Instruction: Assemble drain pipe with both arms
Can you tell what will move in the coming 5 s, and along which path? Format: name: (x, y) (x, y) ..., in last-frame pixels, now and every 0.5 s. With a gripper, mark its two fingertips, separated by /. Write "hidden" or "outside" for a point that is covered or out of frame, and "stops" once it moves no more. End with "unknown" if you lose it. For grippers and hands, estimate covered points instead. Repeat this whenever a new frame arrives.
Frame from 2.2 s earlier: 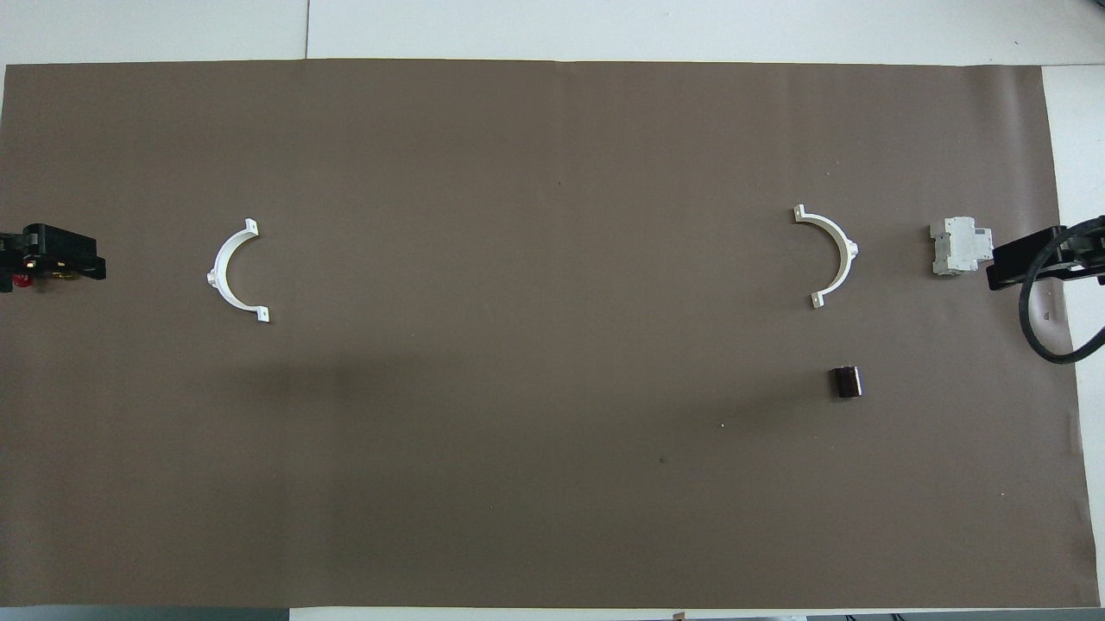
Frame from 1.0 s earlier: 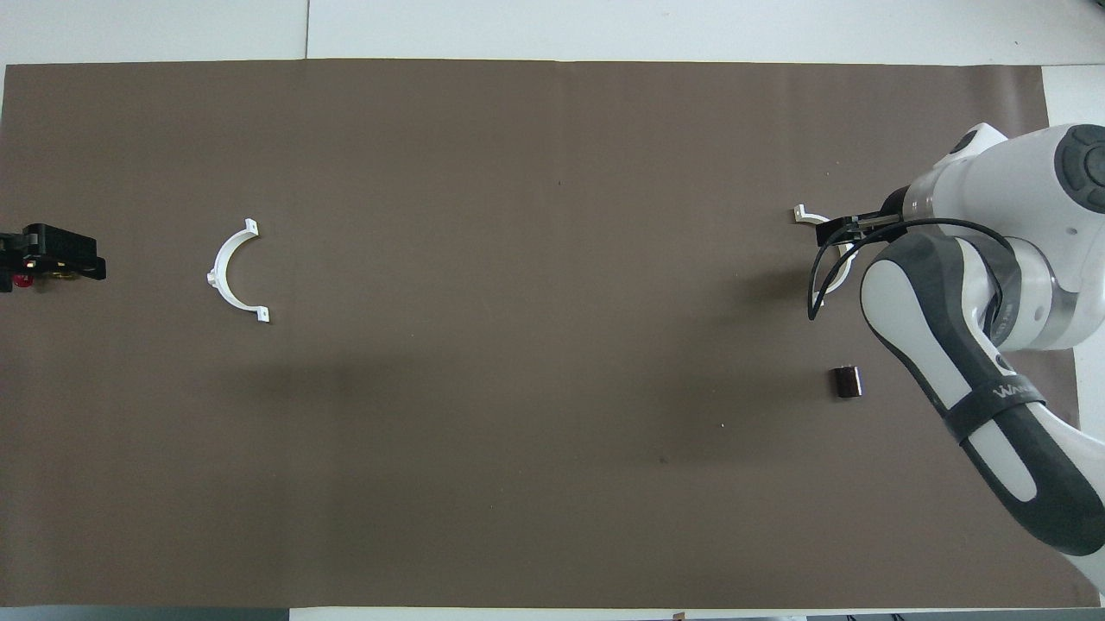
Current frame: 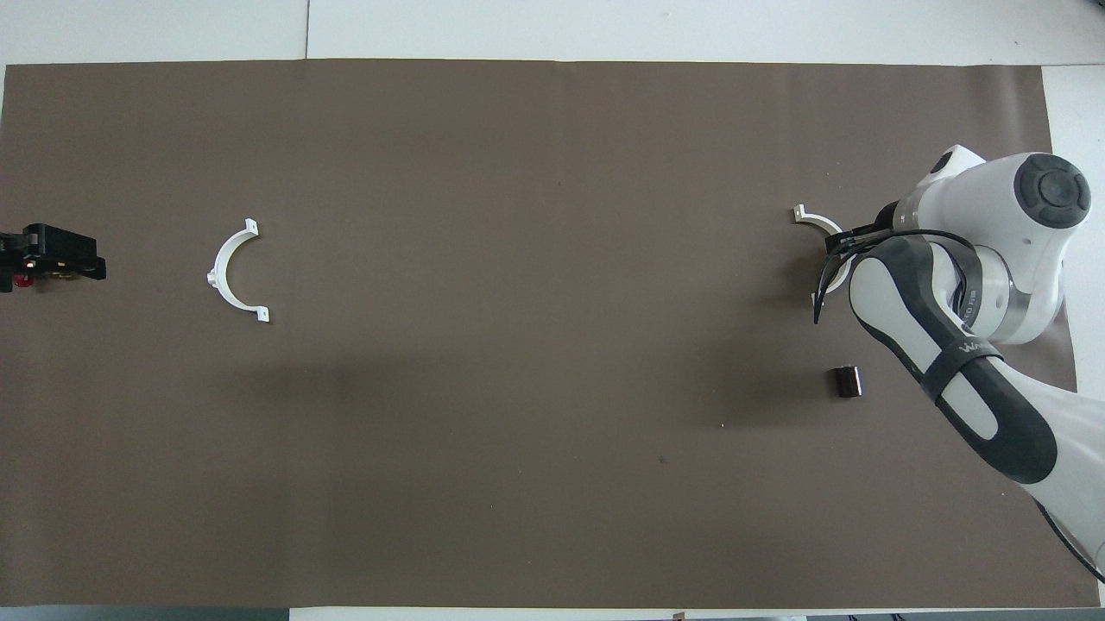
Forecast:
white half-ring pipe clamp: (827, 255) (827, 255) (825, 254) (763, 239) (584, 254) (543, 274) (521, 286) (510, 289) stops
white half-ring pipe clamp: (238, 271) (238, 271) (238, 271) (238, 271) (238, 271) (237, 265) (239, 255) (257, 239) (329, 242) (422, 267) (458, 285)
robot's left gripper: (93, 268)/(5, 280) (101, 259)/(14, 271) (181, 247)/(109, 256) (228, 250)/(167, 257) (241, 269)/(186, 276) (222, 269)/(208, 272) (214, 260)/(201, 263) (225, 235)/(211, 238) (309, 236)/(295, 237) (422, 272)/(409, 274) (438, 284)/(425, 285)
robot's right gripper: (873, 237)/(834, 245) (865, 240)/(836, 245) (855, 243)/(841, 246) (819, 224)/(806, 227) (613, 247)/(598, 248) (550, 272)/(537, 273) (545, 281)/(532, 282) (540, 277)/(525, 279) (599, 246)/(538, 251) (857, 223)/(772, 218) (1046, 277)/(945, 276)

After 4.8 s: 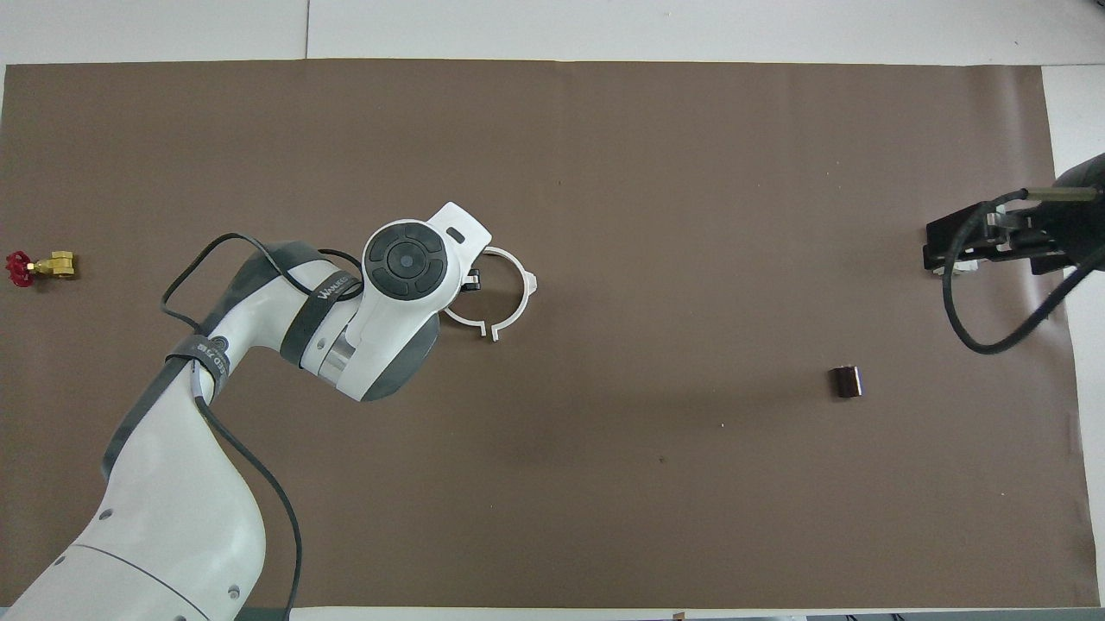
robot's left gripper: (438, 284)/(424, 285) (439, 284)/(425, 285) (441, 285)/(428, 286) (445, 287)/(432, 287) (456, 292)/(439, 292) (478, 284)/(418, 287) (391, 236)/(326, 247) (268, 249)/(195, 256) (168, 249)/(86, 258) (127, 259)/(42, 267) (112, 265)/(27, 272)
robot's right gripper: (1033, 261)/(932, 257) (1018, 285)/(922, 286) (1039, 282)/(941, 284) (1049, 281)/(952, 284) (1048, 281)/(951, 284) (1047, 280)/(950, 284) (1051, 279)/(953, 282) stops

